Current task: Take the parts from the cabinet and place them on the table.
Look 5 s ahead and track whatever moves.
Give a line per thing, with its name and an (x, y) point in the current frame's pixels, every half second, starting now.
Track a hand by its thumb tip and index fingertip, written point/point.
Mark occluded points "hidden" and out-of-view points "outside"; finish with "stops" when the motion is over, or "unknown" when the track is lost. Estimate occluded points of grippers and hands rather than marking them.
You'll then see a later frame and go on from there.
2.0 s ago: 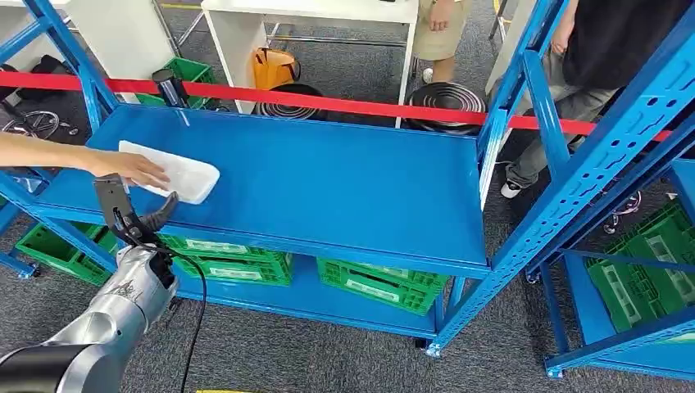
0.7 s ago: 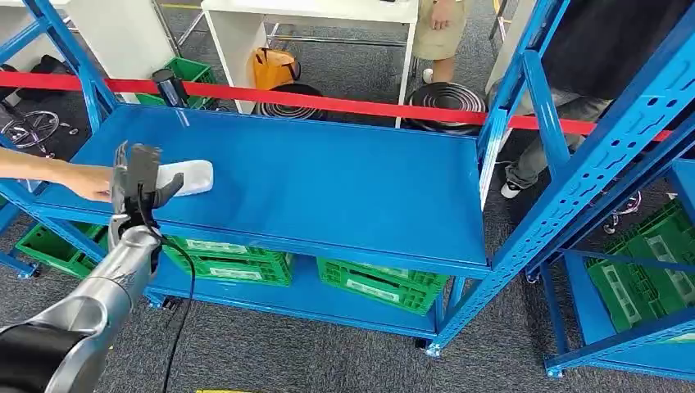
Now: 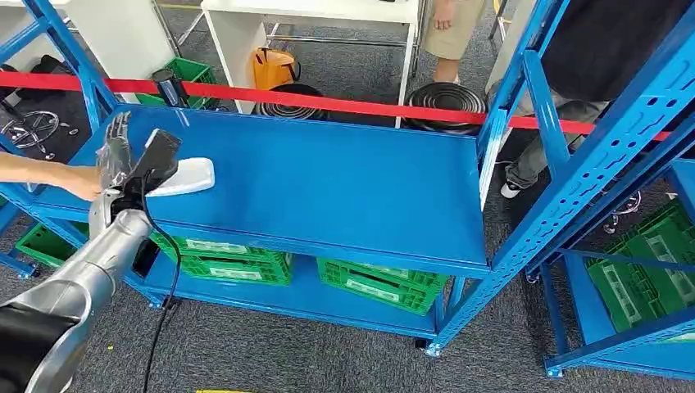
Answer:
five-fingered robot hand: (174, 158)/(130, 112) (169, 155)/(130, 105) (168, 157)/(130, 106) (167, 158)/(131, 107) (167, 160)/(132, 109) (165, 164)/(134, 113) (165, 171)/(137, 121) (170, 190)/(148, 142) (172, 200)/(159, 157) (172, 206)/(167, 175) (168, 210)/(167, 193)
human hand: (122, 177)/(134, 185) (117, 176)/(129, 182) (115, 176)/(127, 182) (110, 171)/(122, 178) (103, 164)/(116, 174) outside outside outside outside outside outside

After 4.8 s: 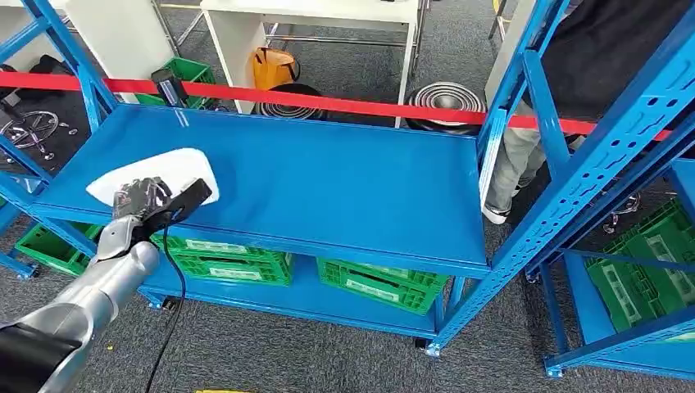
white plastic part: (157, 180) (156, 176) (159, 164) (158, 164) (157, 166) (153, 171) (149, 175) (145, 179) stops
five-fingered robot hand: (169, 208)/(169, 190) (166, 212)/(164, 196) (163, 212)/(151, 167) (155, 200)/(130, 145) (147, 193)/(119, 134) (143, 191)/(116, 133) stops
human hand: outside outside outside outside (96, 175)/(99, 160) (90, 183)/(92, 168) (86, 186)/(87, 169) (81, 189)/(81, 171) (42, 221)/(53, 191) (32, 218)/(43, 181) (54, 200)/(60, 169)

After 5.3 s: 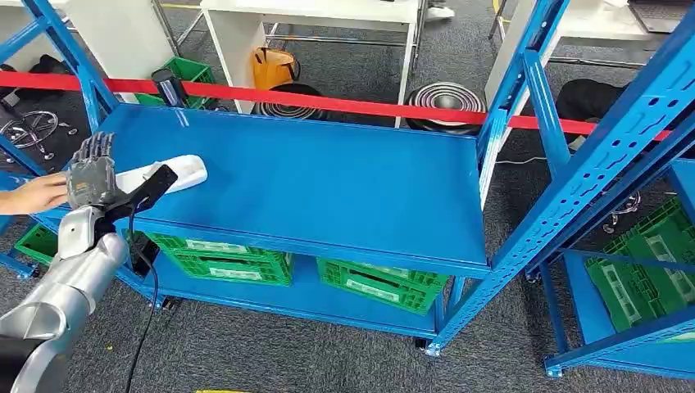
five-fingered robot hand: (140, 190)/(114, 134) (140, 190)/(115, 134) (142, 191)/(117, 134) (142, 191)/(118, 134) (143, 191)/(119, 134) (143, 191)/(119, 134) (142, 191)/(117, 134) (142, 191)/(116, 134) (132, 195)/(106, 141) (103, 217)/(76, 169) (100, 223)/(75, 177)

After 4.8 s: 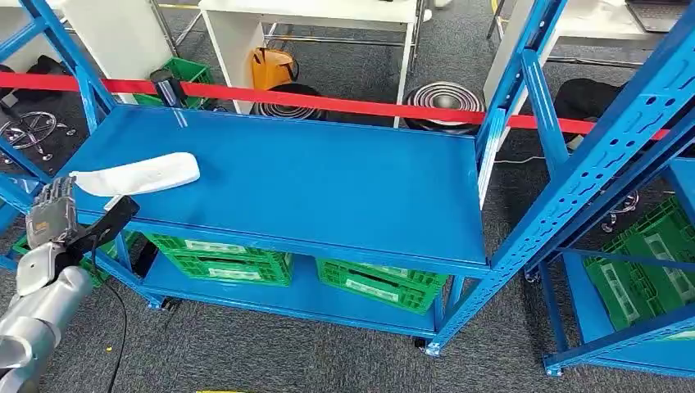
five-fingered robot hand: (100, 223)/(75, 177) (100, 223)/(76, 178) (101, 202)/(76, 140) (91, 191)/(58, 131) (80, 180)/(39, 123) (84, 179)/(48, 123) (88, 178)/(56, 124) (96, 178)/(68, 126) (120, 180)/(91, 131) (144, 183)/(115, 137) (161, 187)/(132, 143)

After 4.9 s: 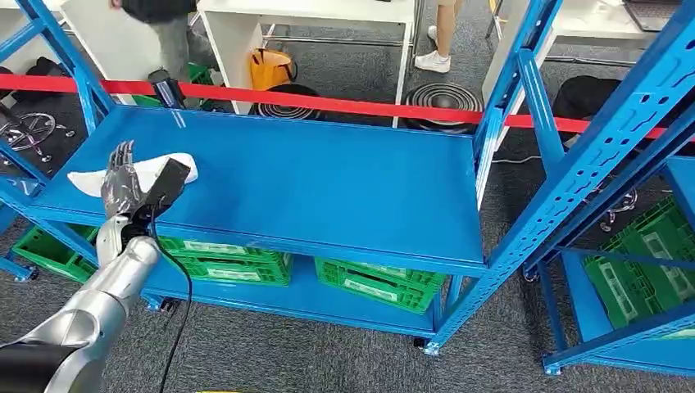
white plastic part: (135, 176) (135, 176) (135, 176) (138, 175) (128, 180) (121, 185) (122, 190) (115, 197) (121, 199) (126, 200) (131, 202)
five-fingered robot hand: (163, 186)/(134, 141) (156, 193)/(123, 150) (150, 198)/(115, 157) (151, 198)/(117, 156) (152, 196)/(120, 155) (154, 194)/(122, 153) (155, 194)/(126, 152) (154, 197)/(128, 158) (158, 202)/(132, 163) (163, 206)/(137, 167) (168, 210)/(144, 171)

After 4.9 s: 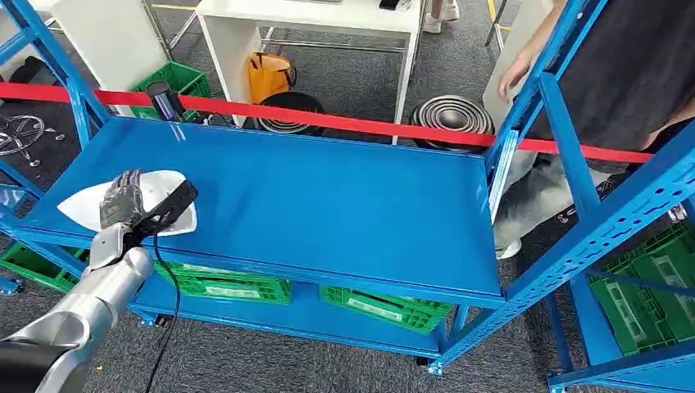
white plastic part: (130, 202) (133, 202) (132, 202) (132, 204) (133, 204) (135, 203) (136, 203) (137, 200) (140, 195) stops
five-fingered robot hand: (166, 210)/(140, 170) (174, 213)/(160, 172) (177, 214)/(166, 172) (179, 213)/(167, 172) (184, 212)/(172, 171) (190, 212)/(177, 169) (187, 202)/(169, 158) (182, 196)/(158, 152) (171, 193)/(143, 147) (159, 189)/(128, 141) (161, 189)/(131, 141)
human hand: outside (73, 176)/(102, 187) (78, 178)/(95, 192) (82, 183)/(88, 196) (71, 198)/(77, 197) (58, 215)/(65, 198) (46, 217)/(52, 192) (73, 208)/(79, 194) (90, 199)/(98, 200) (89, 209)/(101, 196) (86, 210)/(98, 189)

